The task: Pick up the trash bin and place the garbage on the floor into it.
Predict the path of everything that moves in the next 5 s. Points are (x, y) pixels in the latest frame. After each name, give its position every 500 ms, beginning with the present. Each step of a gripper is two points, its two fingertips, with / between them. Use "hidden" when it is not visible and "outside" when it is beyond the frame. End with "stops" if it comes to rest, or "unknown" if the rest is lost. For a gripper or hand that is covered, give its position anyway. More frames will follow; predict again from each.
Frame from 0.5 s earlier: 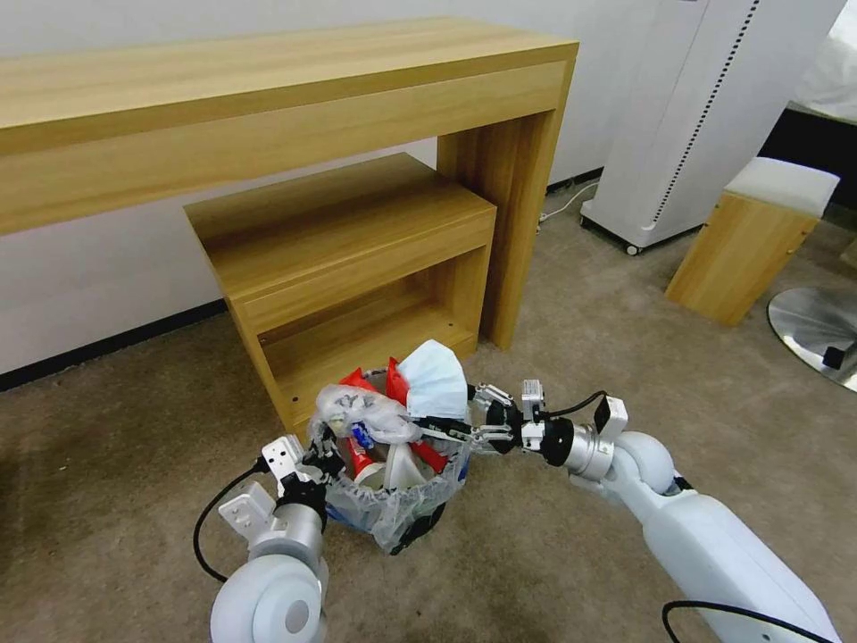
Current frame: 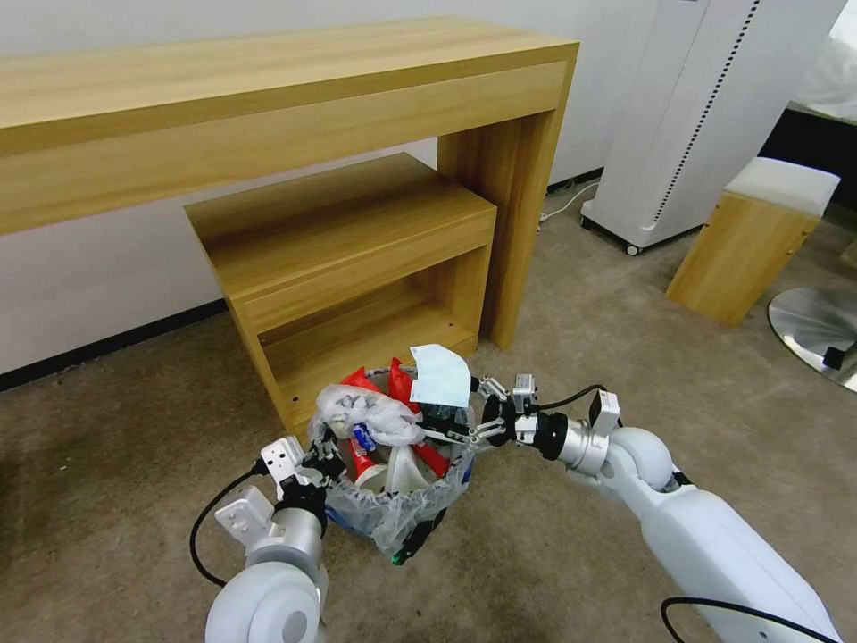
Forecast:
trash bin with plastic liner: (392, 458) (389, 453) (386, 448) (372, 443) (332, 454) (320, 467) (319, 471) (315, 473) stops
light blue face mask: (441, 375) (410, 373) (379, 370) (345, 368) (310, 384) (303, 403) stops
robot's left gripper: (332, 431)/(334, 430) (339, 432)/(341, 431) (349, 425)/(351, 424) (309, 413)/(311, 412) (270, 432)/(272, 431) (267, 452)/(268, 451) (263, 453)/(271, 448) (212, 448)/(251, 424) (134, 349)/(221, 342) (162, 327)/(250, 333) (163, 328)/(249, 333)
robot's right gripper: (445, 382)/(431, 425) (431, 364)/(426, 415) (391, 407)/(401, 465) (487, 263)/(462, 296) (660, 255)/(604, 268) (697, 270)/(636, 282) (678, 275)/(620, 286) (669, 289)/(613, 299) (729, 332)/(656, 335) (751, 346)/(674, 347) (749, 345)/(673, 346)

